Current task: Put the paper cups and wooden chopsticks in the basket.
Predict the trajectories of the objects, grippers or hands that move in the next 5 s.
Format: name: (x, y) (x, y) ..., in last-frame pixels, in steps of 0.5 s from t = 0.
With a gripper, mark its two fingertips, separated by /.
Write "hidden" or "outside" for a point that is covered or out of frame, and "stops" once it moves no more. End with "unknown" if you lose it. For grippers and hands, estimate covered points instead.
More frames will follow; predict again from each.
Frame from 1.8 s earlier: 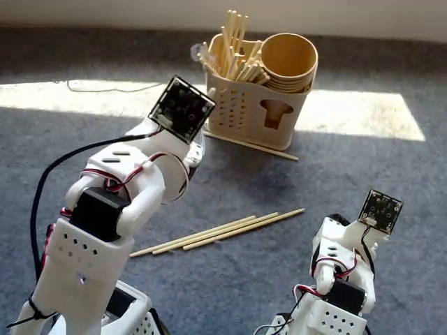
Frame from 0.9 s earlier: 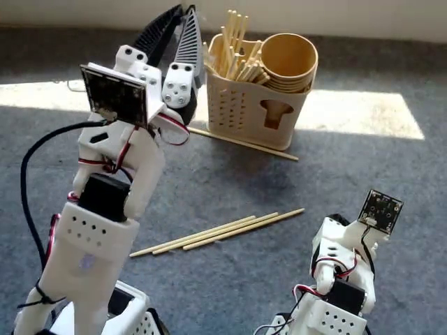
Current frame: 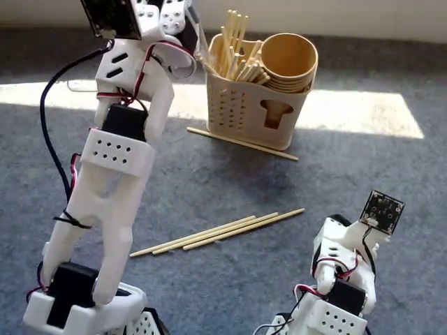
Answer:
wooden chopstick: (198, 17) (205, 33) (217, 50) (218, 49) stops
left gripper: outside outside (189, 22)/(212, 20) (175, 34)/(204, 32) (175, 64)/(204, 64) (193, 118)/(217, 124) (212, 173)/(230, 183) (219, 204)/(232, 216) (219, 215)/(229, 227) (221, 219)/(229, 230) (223, 217)/(228, 223)

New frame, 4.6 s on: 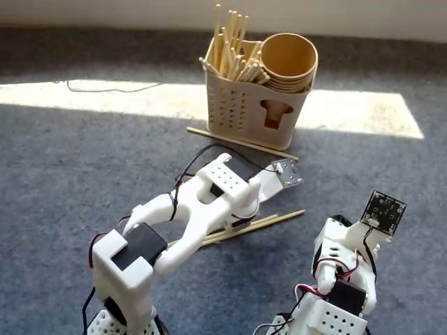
wooden chopstick: (193, 238) (191, 229) hidden (179, 193) hidden hidden hidden (203, 0) (213, 21) (220, 46) (221, 53)
wooden chopstick: (215, 235) (215, 234) (217, 226) (216, 231) stops
left gripper: (223, 221)/(229, 229) (223, 216)/(228, 222) (220, 203)/(225, 209) (212, 180)/(217, 185) outside outside outside outside outside outside outside

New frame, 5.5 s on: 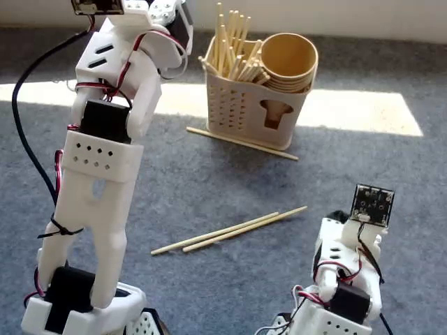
right gripper: (334, 213)/(340, 212) (319, 190)/(326, 189) (298, 182)/(308, 180) (284, 173)/(296, 165) (281, 167)/(295, 155) (283, 165)/(296, 152) (284, 168)/(297, 153) (285, 171)/(296, 157) (284, 173)/(293, 156) (288, 167)/(294, 151) (288, 165)/(294, 150)

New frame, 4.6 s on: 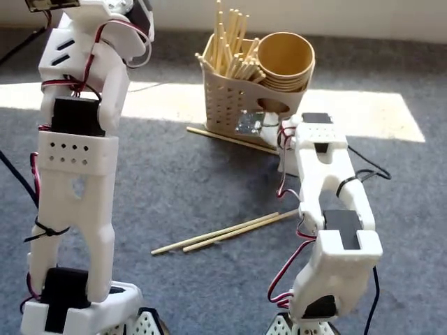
wooden chopstick: (242, 144) (242, 144) (240, 148) (229, 167) (228, 177) hidden (232, 180) hidden hidden (198, 165) (205, 131)
right gripper: (288, 166)/(295, 150) (288, 165)/(293, 151) (287, 167)/(290, 160) (284, 186)/(286, 177) (264, 191)/(270, 177) (216, 191)/(224, 176) (194, 178)/(201, 166) (189, 167)/(195, 158) (187, 157)/(192, 151) (184, 137)/(190, 134) (191, 78)/(198, 76)

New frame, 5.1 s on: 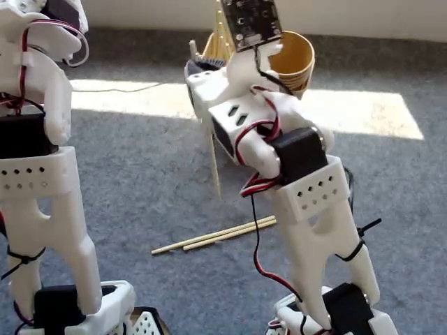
wooden chopstick: (207, 122) (250, 37) (257, 16) (256, 32) (255, 43) (247, 64) stops
right gripper: (193, 64)/(200, 62) outside outside (265, 0)/(273, 0) (264, 1)/(272, 1) (270, 0)/(298, 0) (250, 33)/(282, 30) (220, 125)/(243, 114) (190, 217)/(203, 198) (179, 251)/(185, 234) (179, 247)/(183, 238)

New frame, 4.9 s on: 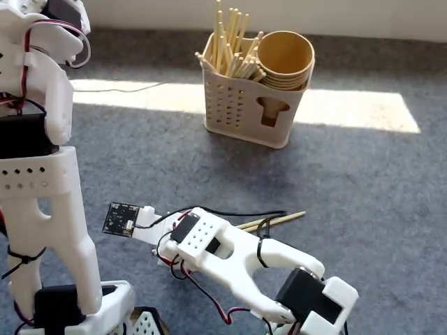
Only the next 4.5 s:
wooden chopstick: (215, 234) (222, 252) (235, 226) (223, 206) (222, 157) (223, 103) (238, 39) (242, 14) (238, 21) (236, 39)
wooden chopstick: (244, 230) (247, 240) stops
right gripper: (179, 249)/(183, 239) (180, 239)/(183, 233) (195, 205)/(200, 201) (199, 163)/(205, 160) (210, 112)/(218, 110) (222, 60)/(231, 59) outside outside (242, 0)/(250, 0) (239, 4)/(248, 4)

